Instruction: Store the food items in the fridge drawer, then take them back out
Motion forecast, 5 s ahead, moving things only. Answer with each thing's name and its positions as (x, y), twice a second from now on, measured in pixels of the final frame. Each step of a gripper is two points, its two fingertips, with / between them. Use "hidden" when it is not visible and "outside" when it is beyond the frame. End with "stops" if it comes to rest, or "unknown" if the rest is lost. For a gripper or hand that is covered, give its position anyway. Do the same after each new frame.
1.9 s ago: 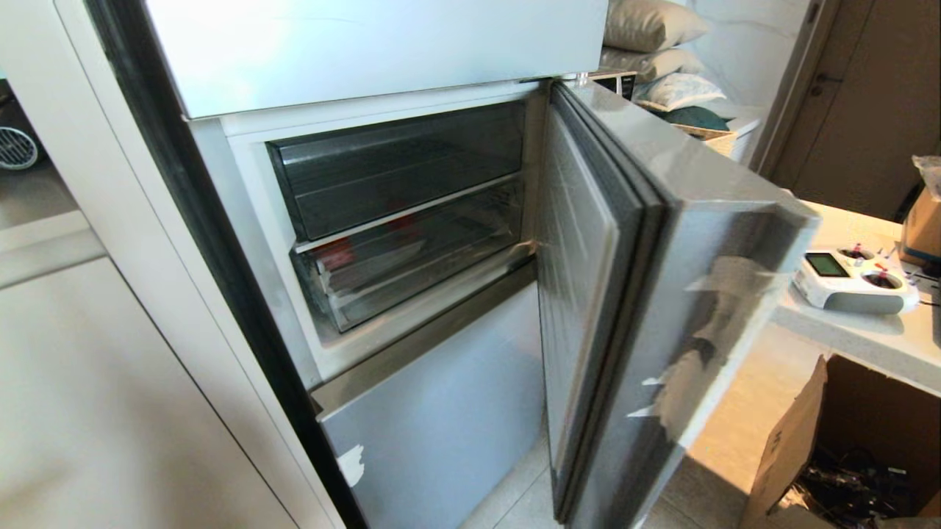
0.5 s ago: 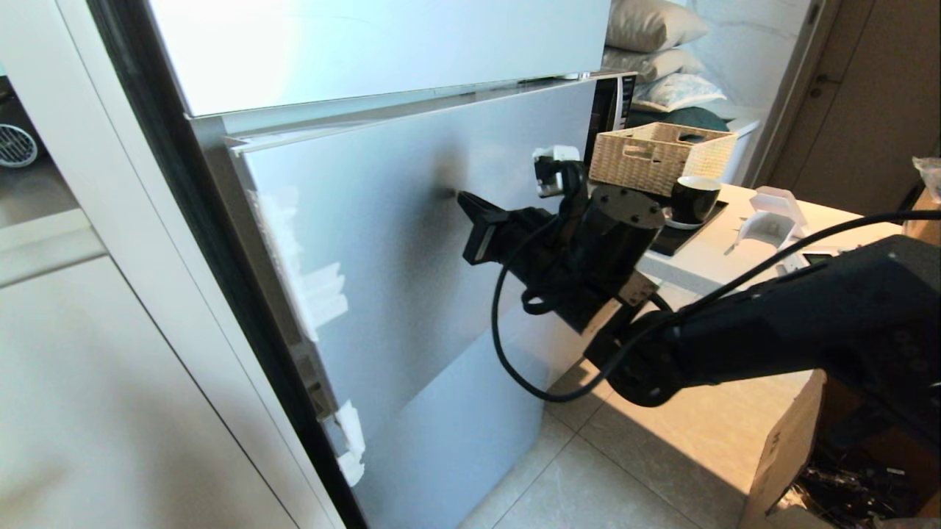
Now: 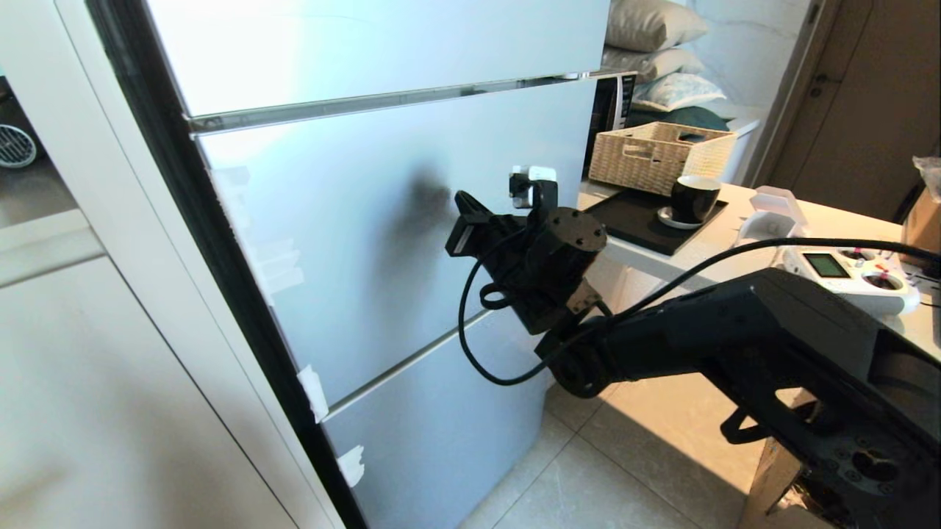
robot's left gripper: outside outside outside outside outside outside outside (85, 334)/(87, 332) (159, 261)/(161, 259) (205, 242)/(207, 240) (228, 235)/(230, 233)
robot's right gripper: (461, 190)/(462, 190) (617, 155)/(619, 155) (885, 424)/(886, 424) outside outside stops

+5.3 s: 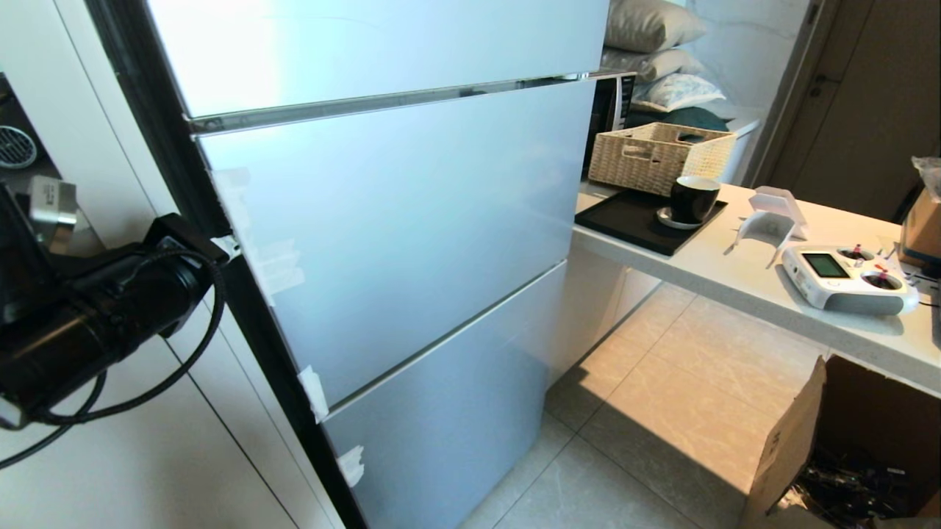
silver fridge door: (413, 229) (419, 236) (425, 245) (435, 256) (446, 262) (525, 281) (642, 261) (750, 242) (749, 235) (748, 228) (747, 223)
robot's left gripper: (238, 237)/(240, 235) (257, 246)/(259, 244) (281, 264)/(283, 263) (313, 327)/(314, 326) (251, 247)/(252, 245) (284, 244)/(286, 242) (199, 257)/(201, 257) outside outside outside outside

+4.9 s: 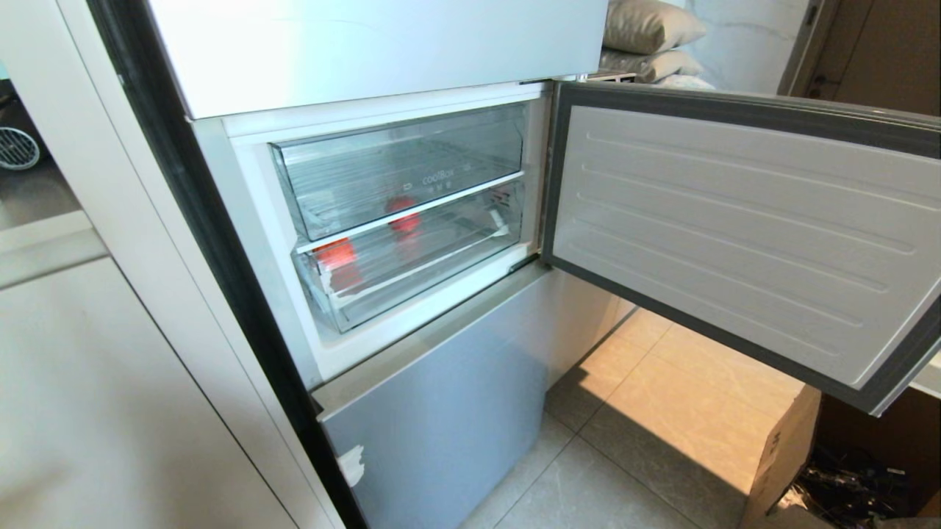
silver fridge door: (747, 223) (747, 223) (751, 225) (818, 234) (894, 250) (912, 294) (930, 338) hidden hidden hidden (935, 350)
clear plastic drawer: (415, 251) (415, 251) (418, 251) (536, 252) (678, 262) (726, 271) (775, 280) (788, 282) stops
orange bell pepper: (337, 260) (337, 260) (341, 260) (445, 253) (569, 248) (609, 250) (649, 251) (660, 251) stops
red apple: (403, 216) (403, 216) (407, 216) (513, 216) (638, 220) (682, 226) (726, 232) (738, 234) stops
robot's right gripper: outside outside outside outside outside outside outside (766, 367)/(805, 363) (703, 307)/(752, 302) (675, 300)/(728, 292) (662, 288)/(717, 281)

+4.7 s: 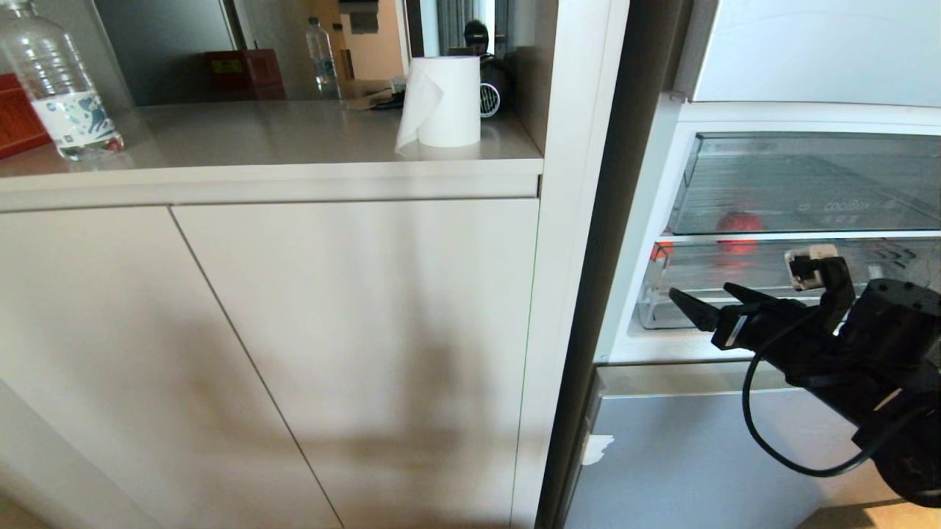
clear plastic drawer: (788, 282) (788, 282) (788, 282) (788, 282) (788, 282) (788, 282) (789, 284) (798, 299) (809, 317) stops
orange bell pepper: (660, 251) (660, 251) (660, 251) (660, 251) (660, 251) (660, 251) (661, 253) (670, 264) (688, 285) stops
red apple: (738, 234) (738, 234) (738, 234) (738, 234) (738, 234) (738, 234) (741, 235) (764, 248) (791, 269) stops
robot's right gripper: (671, 292)/(726, 285) (656, 286)/(712, 279) (648, 283)/(705, 276) (642, 282)/(700, 277) (643, 280)/(699, 275) (645, 277)/(653, 277) (646, 282)/(649, 281) (678, 314)/(680, 314) (711, 360)/(732, 356) (758, 379)/(810, 365) (901, 289)/(939, 286)

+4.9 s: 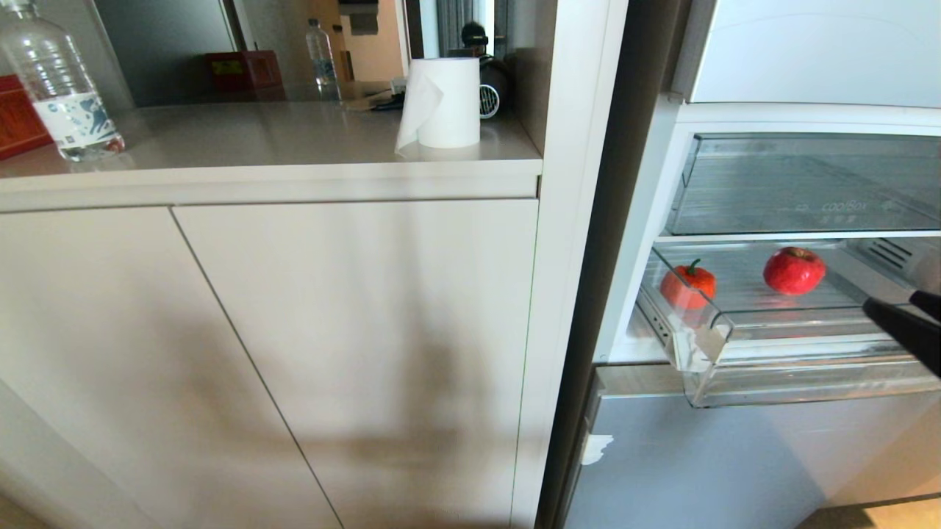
clear plastic drawer: (810, 320) (810, 320) (810, 320) (817, 341) (825, 364) stops
orange bell pepper: (688, 287) (688, 287) (688, 287) (707, 307) (726, 328) stops
red apple: (794, 270) (794, 270) (794, 270) (817, 287) (847, 309) (847, 310) (845, 310) (845, 310) (845, 310) (845, 310) hidden
robot's right gripper: (876, 299)/(921, 292) (853, 278)/(855, 278) (778, 271)/(780, 271) (786, 325)/(787, 325) (862, 364)/(864, 364) (895, 390)/(897, 390) (836, 321)/(838, 321) (782, 306)/(783, 306) (756, 304)/(785, 305) (720, 307)/(774, 309) (697, 319)/(758, 321)

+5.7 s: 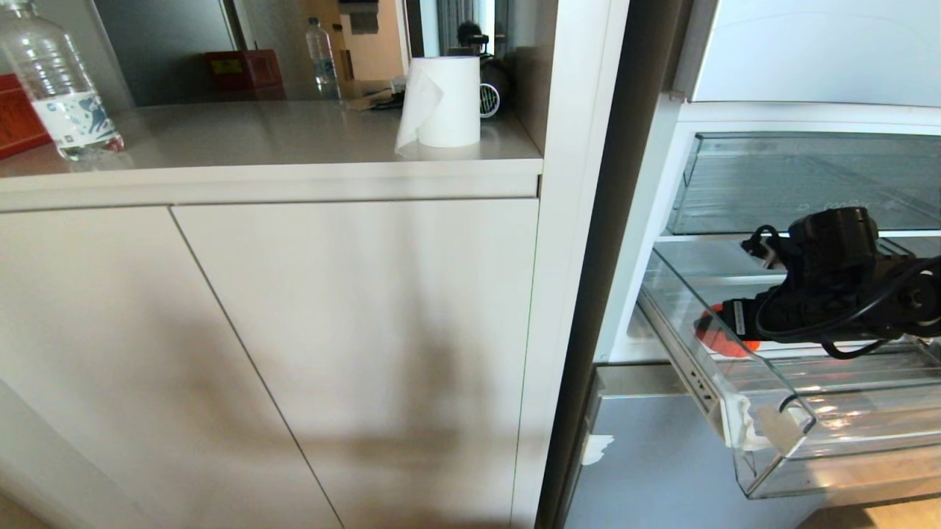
silver fridge door: hidden hidden hidden hidden hidden hidden hidden hidden (900, 262) (831, 249) (772, 242)
clear plastic drawer: (825, 367) (825, 367) (825, 367) (825, 367) (825, 367) (825, 367) (825, 367) (794, 356) (752, 340) (611, 315) (488, 307)
orange bell pepper: (728, 329) (760, 307) (844, 304) hidden hidden hidden hidden hidden hidden hidden hidden
red apple: hidden (845, 310) (845, 310) (845, 310) (845, 310) (845, 310) (845, 310) (800, 301) (739, 288) (606, 264) (500, 257)
robot's right gripper: (698, 323)/(744, 324) (718, 297)/(766, 298) (798, 292)/(856, 293) outside/(629, 105) outside outside outside stops

